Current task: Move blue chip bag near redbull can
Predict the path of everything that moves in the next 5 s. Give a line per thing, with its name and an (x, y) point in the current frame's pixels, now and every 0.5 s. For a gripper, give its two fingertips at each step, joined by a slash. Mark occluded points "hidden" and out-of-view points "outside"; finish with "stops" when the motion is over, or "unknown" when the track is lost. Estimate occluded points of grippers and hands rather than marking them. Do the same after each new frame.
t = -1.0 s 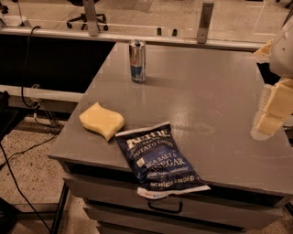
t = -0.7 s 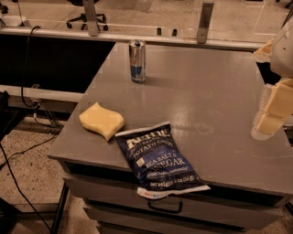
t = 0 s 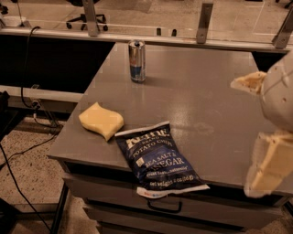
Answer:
blue chip bag: (158, 161) (158, 161) (158, 161) (158, 161) (158, 161) (155, 160) (146, 157) (157, 151) (166, 139) (168, 136) (177, 124)
robot gripper: (232, 84)/(251, 193) (227, 89)/(250, 205) (214, 95)/(234, 205) (196, 104)/(212, 203) (185, 119)/(193, 206) (176, 135)/(178, 201) (168, 151)/(168, 182) (178, 146)/(178, 170) (189, 135)/(188, 157) (190, 131)/(189, 152) (197, 119)/(196, 139)

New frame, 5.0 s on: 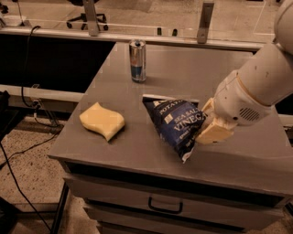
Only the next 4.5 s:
blue chip bag: (177, 124) (194, 103) (204, 85) (202, 80) (192, 78) (184, 76) (177, 75) (172, 77) (170, 81) (170, 81)
robot gripper: (197, 119)/(196, 139) (213, 100)/(210, 118) (218, 85)/(215, 100) (211, 81)/(208, 95) (199, 79)/(195, 93) (191, 77)/(187, 91) (183, 76)/(179, 89) (178, 75)/(172, 92) (173, 70)/(164, 100) (186, 59)/(178, 87)

